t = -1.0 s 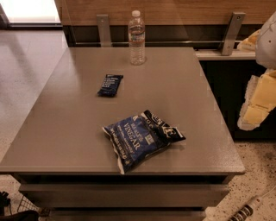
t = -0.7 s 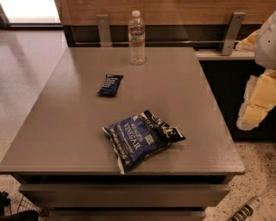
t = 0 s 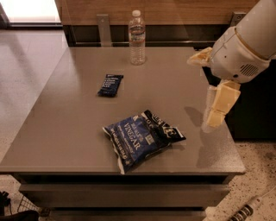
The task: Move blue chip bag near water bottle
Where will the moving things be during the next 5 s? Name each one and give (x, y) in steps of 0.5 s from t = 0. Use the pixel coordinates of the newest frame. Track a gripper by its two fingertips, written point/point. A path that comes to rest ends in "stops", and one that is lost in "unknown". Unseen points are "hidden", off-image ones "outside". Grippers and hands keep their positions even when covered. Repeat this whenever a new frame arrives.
blue chip bag: (141, 139) (141, 139) (141, 139) (136, 138) (134, 134) (135, 130) (138, 127) (153, 97) (177, 57) (191, 36) (196, 28)
robot gripper with yellow fingers: (209, 129)/(188, 62) (183, 137)/(167, 77) (170, 148)/(158, 92) (158, 145)/(151, 110) (154, 137)/(152, 115) (153, 132)/(154, 116) (155, 127)/(156, 112) (170, 98)/(172, 84) (193, 62)/(194, 50) (207, 42)/(207, 31) (211, 36)/(211, 26)

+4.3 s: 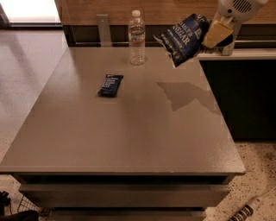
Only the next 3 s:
blue chip bag: (189, 38) (194, 31) (200, 24) (200, 22) (188, 35) (180, 43) (176, 47)
robot gripper with yellow fingers: (205, 44)/(206, 33) (209, 38)/(210, 27) (214, 32)/(214, 22) (213, 31)/(213, 22) (199, 42)/(200, 34) (190, 50)/(190, 42) (185, 54)/(186, 47)

